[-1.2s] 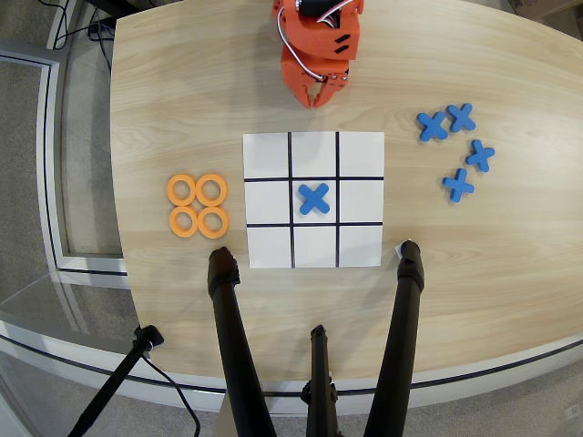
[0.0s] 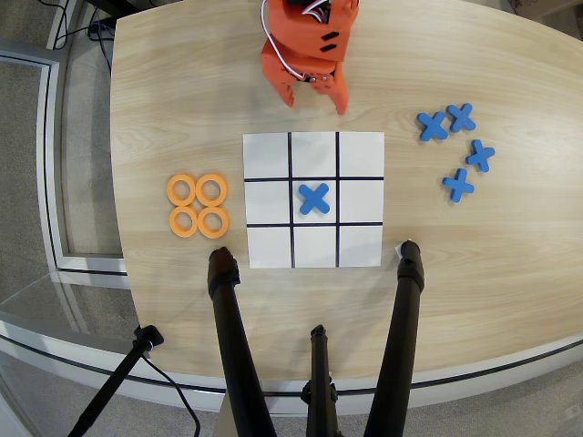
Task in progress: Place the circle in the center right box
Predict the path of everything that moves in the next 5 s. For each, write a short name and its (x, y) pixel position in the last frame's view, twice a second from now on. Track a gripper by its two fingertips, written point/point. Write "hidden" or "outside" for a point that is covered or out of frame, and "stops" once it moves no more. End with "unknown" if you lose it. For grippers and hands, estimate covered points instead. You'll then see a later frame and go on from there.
orange ring: (211, 189) hidden hidden hidden hidden hidden hidden hidden hidden (273, 210) hidden
orange ring: (181, 189) (181, 189) (181, 189) (181, 189) (181, 189) (181, 189) (176, 191) (169, 194) stops
gripper: (294, 106)/(326, 114) (258, 152)/(291, 170) (217, 194)/(244, 215) (216, 192)/(240, 212) (213, 189)/(235, 209) (214, 183)/(235, 203) (217, 180)/(226, 189) (223, 176)/(225, 178) (253, 199)/(255, 201) (292, 217)/(295, 218) (272, 205)/(275, 206)

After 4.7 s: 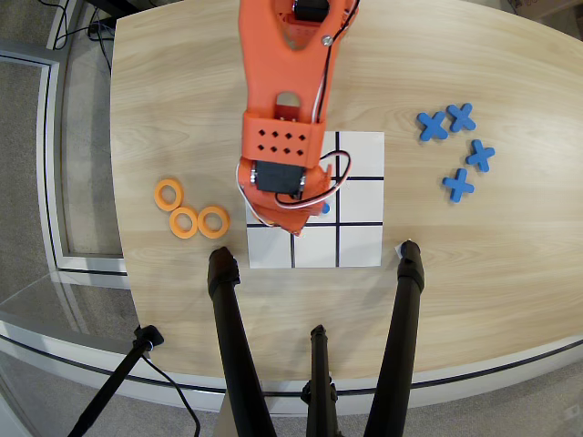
gripper: (281, 212)/(283, 213) (274, 204)/(276, 206) (278, 210)/(281, 211) (278, 208)/(289, 215) (256, 219)/(270, 228) (283, 114)/(297, 118) (295, 102)/(303, 104) (266, 88)/(266, 88) (232, 12)/(232, 12) stops

